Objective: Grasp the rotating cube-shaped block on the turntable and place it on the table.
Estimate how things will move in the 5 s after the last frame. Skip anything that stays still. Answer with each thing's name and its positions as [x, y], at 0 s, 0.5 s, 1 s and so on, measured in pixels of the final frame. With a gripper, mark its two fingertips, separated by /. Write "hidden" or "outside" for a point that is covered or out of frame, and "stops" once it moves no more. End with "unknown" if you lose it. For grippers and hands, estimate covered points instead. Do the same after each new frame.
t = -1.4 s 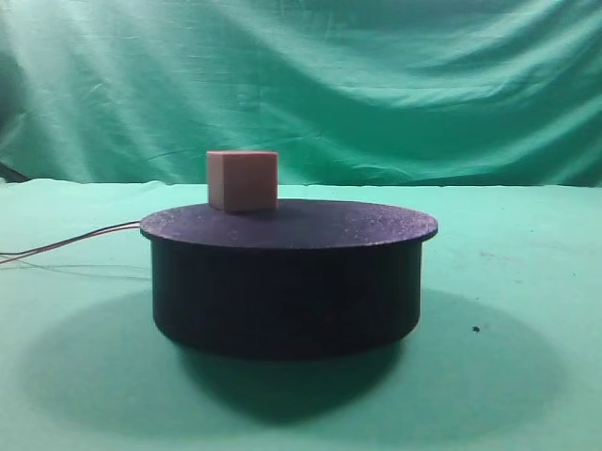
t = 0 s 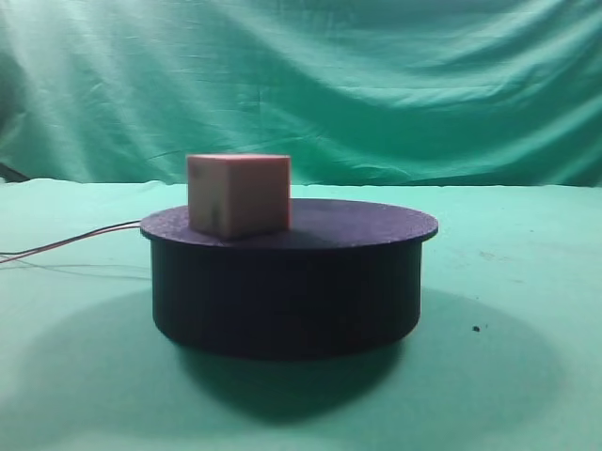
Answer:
pink cube block: [238, 195] [296, 196] [358, 194] [373, 188] [359, 183] [330, 172] [419, 12] [563, 246] [582, 274] stops
black robot gripper: outside outside outside [453, 66]/[483, 77] [308, 51]/[444, 97] [306, 142]/[373, 158] [408, 5]/[454, 15] [555, 241]/[589, 240] [535, 121]/[595, 122] outside outside

